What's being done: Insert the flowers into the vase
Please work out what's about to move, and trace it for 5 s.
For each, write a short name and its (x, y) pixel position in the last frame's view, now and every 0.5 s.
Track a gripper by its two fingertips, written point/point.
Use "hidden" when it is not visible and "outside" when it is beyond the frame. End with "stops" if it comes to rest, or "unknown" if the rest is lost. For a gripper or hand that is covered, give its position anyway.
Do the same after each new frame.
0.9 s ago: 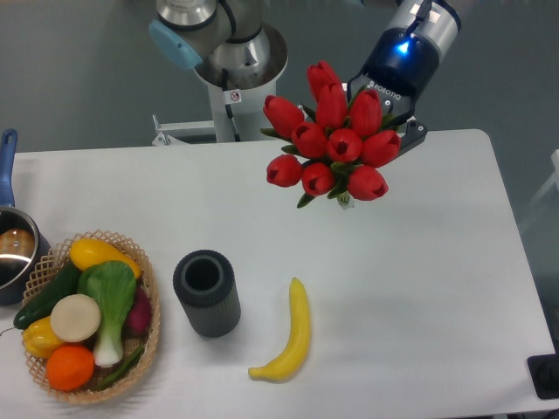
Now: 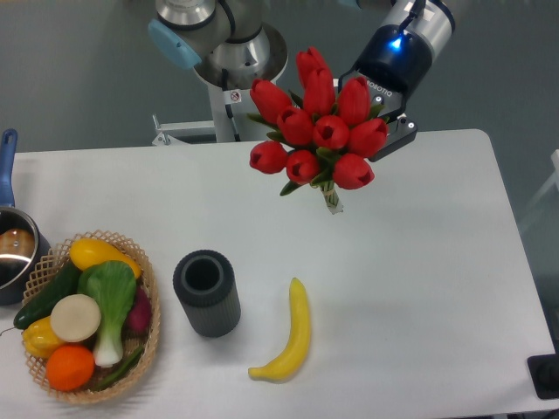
red tulip bouquet: (319, 128) (279, 143) (242, 141) (217, 155) (197, 174) (201, 201) (201, 208) (202, 174) (201, 167) (206, 189) (203, 204)
gripper: (332, 179)/(308, 166) (296, 196)/(274, 179) (255, 198)/(235, 179) (199, 206)/(184, 186) (196, 227)/(183, 206) (205, 246)/(192, 225) (208, 255)/(195, 236) (200, 213)/(191, 198) (203, 214)/(192, 198) (209, 236)/(198, 221) (212, 249)/(201, 234)

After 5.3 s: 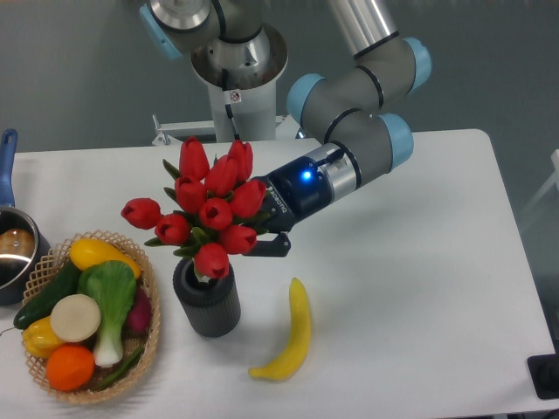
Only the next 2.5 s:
red tulip bouquet: (201, 215) (200, 230) (200, 245) (202, 254) (199, 266) (194, 271)
gripper: (203, 252)/(193, 237) (204, 260)/(194, 245) (207, 273)/(197, 259) (210, 282)/(200, 267) (217, 289)/(199, 263) (236, 288)/(203, 243)

